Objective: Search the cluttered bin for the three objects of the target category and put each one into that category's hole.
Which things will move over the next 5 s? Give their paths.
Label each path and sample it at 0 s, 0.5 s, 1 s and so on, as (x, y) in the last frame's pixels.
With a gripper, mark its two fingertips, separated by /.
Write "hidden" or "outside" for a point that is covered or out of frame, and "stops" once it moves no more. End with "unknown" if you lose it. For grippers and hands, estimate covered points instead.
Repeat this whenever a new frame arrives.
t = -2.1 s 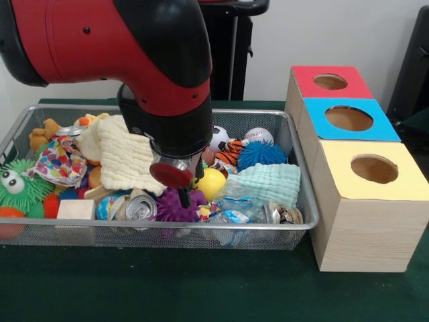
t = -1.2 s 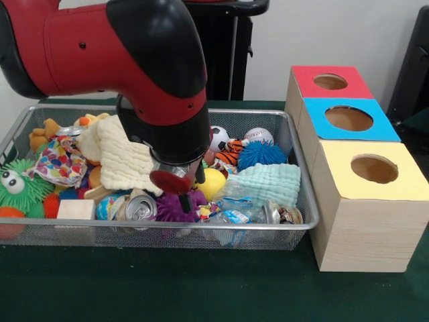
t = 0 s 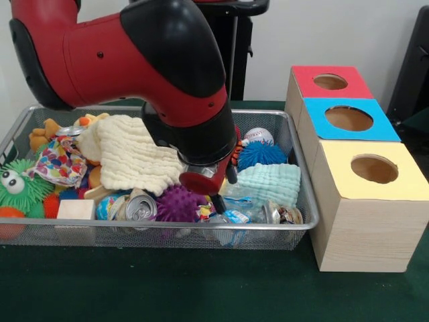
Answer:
crushed clear plastic bottle: (236, 198) (236, 198) (236, 198) (236, 198) (236, 199) (236, 199) (236, 199) (237, 200) (238, 201) (241, 198) (247, 175)
gripper: (232, 188)/(225, 210) (239, 191)/(232, 213) (242, 193)/(236, 215) (242, 193)/(236, 215) (243, 193)/(237, 215) (244, 193)/(238, 215) (243, 191)/(237, 213) (241, 187)/(235, 209) (238, 194)/(235, 202) (241, 193)/(238, 201) (247, 173)/(245, 181)

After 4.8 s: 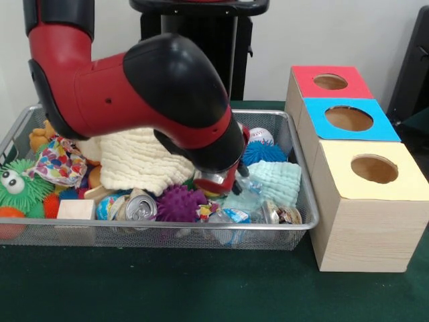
crushed clear plastic bottle: (243, 194) (252, 146) (273, 126) (319, 133) (351, 120) (359, 100) (343, 102) (333, 110) (335, 111) (341, 112) (348, 116)
gripper: (245, 183)/(243, 191) (251, 139)/(249, 147) (274, 113)/(271, 121) (319, 131)/(316, 139) (354, 108)/(351, 116) (362, 86)/(360, 93) (344, 91)/(341, 98) (331, 103)/(328, 110) (337, 103)/(333, 110) (343, 104)/(339, 111) (348, 105)/(345, 112)

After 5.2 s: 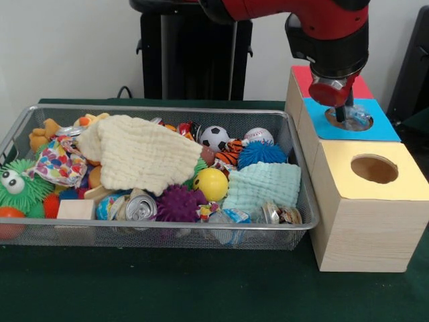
gripper: (347, 111)/(344, 117) (346, 110)/(337, 127) (344, 89)/(333, 106) (348, 80)/(336, 97) (315, 115)/(300, 132) (241, 160)/(222, 177) (223, 179)/(205, 197) (230, 186)/(212, 204) (221, 189)/(203, 208) (218, 193)/(202, 212) (222, 190)/(207, 208)

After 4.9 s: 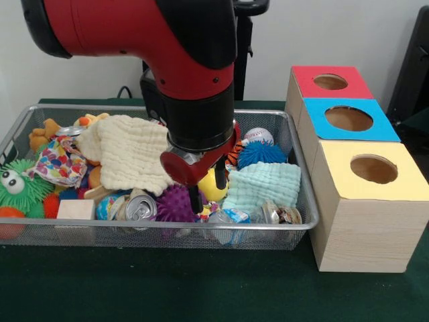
gripper: (218, 193)/(202, 211) (236, 180)/(222, 198) (253, 177)/(242, 195) (276, 190)/(266, 208) (284, 180)/(279, 198) (262, 182)/(257, 199) (248, 188)/(246, 206) (266, 196)/(268, 213) (279, 198)/(283, 215) (280, 198)/(284, 215) (273, 198)/(280, 215)

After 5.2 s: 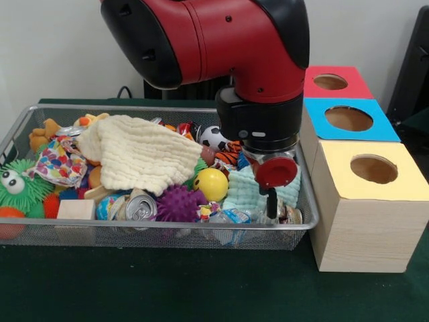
plastic bottle with blue label: (238, 226) (238, 226) (238, 226) (238, 226) (238, 227) (237, 229) (238, 229) (239, 229) (241, 227) (242, 213) (236, 169)
crushed gold can: (284, 217) (284, 217) (284, 217) (284, 217) (284, 217) (284, 217) (284, 217) (284, 217) (286, 216) (290, 210) (269, 216)
gripper: (270, 197)/(277, 214) (250, 194)/(260, 211) (239, 198)/(248, 215) (236, 200)/(246, 218) (236, 203)/(246, 220) (236, 208)/(245, 225) (236, 214)/(248, 231) (236, 216)/(249, 232) (249, 227)/(255, 234) (250, 222)/(255, 228) (244, 171)/(250, 176)

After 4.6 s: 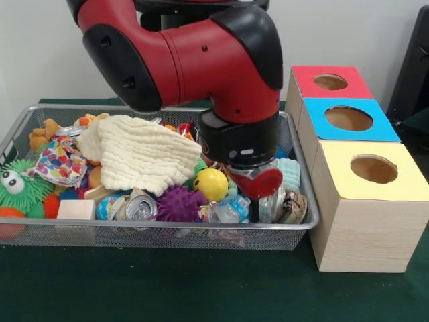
plastic bottle with blue label: (243, 210) (235, 159) (274, 133) (311, 100) (328, 76) (324, 85) (344, 84) (362, 80) (368, 85) (370, 91) (375, 98)
crushed gold can: (291, 209) (264, 218) stops
gripper: (251, 214)/(257, 220) (246, 162)/(252, 167) (277, 131)/(285, 136) (328, 98)/(337, 102) (340, 63)/(349, 67) (337, 78)/(344, 81) (350, 78)/(357, 81) (373, 67)/(381, 70) (379, 73)/(387, 75) (378, 81)/(387, 82) (377, 82)/(387, 84)

